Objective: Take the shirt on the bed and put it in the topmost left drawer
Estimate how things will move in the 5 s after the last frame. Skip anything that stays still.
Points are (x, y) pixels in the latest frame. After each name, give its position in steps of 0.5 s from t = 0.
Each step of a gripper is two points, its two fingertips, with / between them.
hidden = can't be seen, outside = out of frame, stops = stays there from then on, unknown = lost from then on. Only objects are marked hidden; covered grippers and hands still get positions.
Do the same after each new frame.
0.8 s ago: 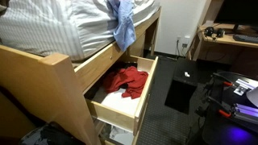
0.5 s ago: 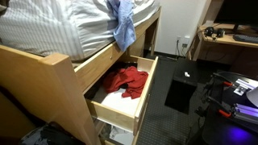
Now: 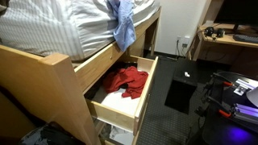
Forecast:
black robot gripper: outside outside outside outside outside outside outside outside (127, 4)/(116, 0) (127, 3)/(115, 1) (126, 7)/(118, 6)

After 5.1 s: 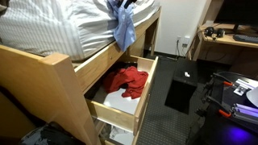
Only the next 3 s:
light blue shirt: (123, 21) (124, 22) (126, 24) (127, 31) (126, 51) (125, 78) (124, 95)
black robot gripper: (125, 8)/(119, 6) (125, 11)/(123, 10) (131, 19)/(130, 18) (133, 28)/(131, 27) (130, 32)/(127, 32) (124, 31)/(120, 31) (121, 31)/(117, 31)

